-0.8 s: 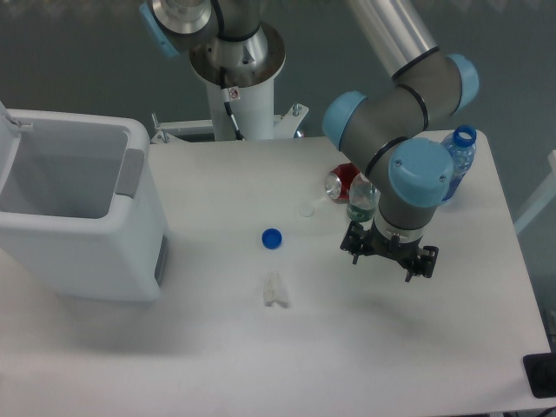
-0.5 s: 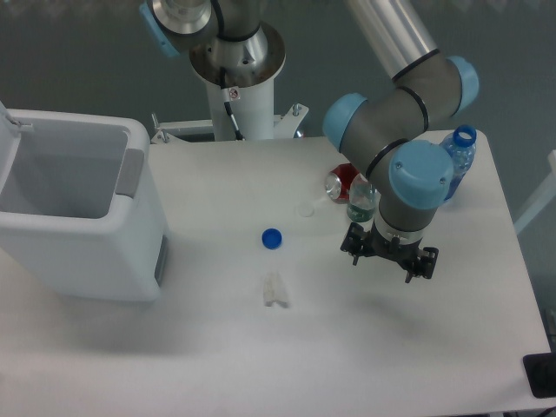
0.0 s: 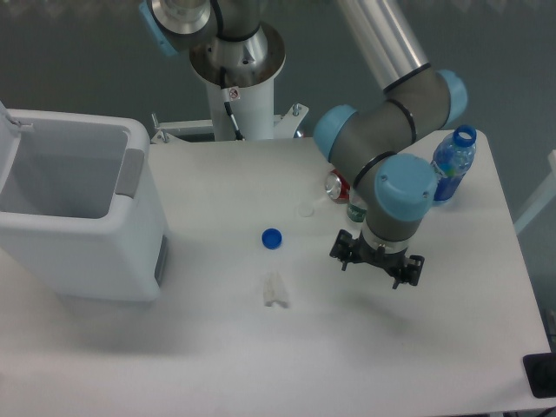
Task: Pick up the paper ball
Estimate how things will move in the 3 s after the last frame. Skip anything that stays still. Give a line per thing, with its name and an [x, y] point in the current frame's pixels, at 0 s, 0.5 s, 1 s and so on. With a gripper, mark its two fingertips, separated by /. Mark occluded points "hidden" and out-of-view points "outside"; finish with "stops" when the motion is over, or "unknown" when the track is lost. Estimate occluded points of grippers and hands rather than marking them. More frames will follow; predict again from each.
white crumpled paper ball: [275, 291] [275, 291] [275, 291] [275, 291] [275, 292] [311, 289] [345, 276]
gripper: [394, 282]/[348, 265] [362, 293]/[318, 275] [307, 293]/[266, 274] [288, 290]/[254, 273] [278, 286]/[273, 283] [302, 291]/[300, 291] [345, 266]/[345, 266]

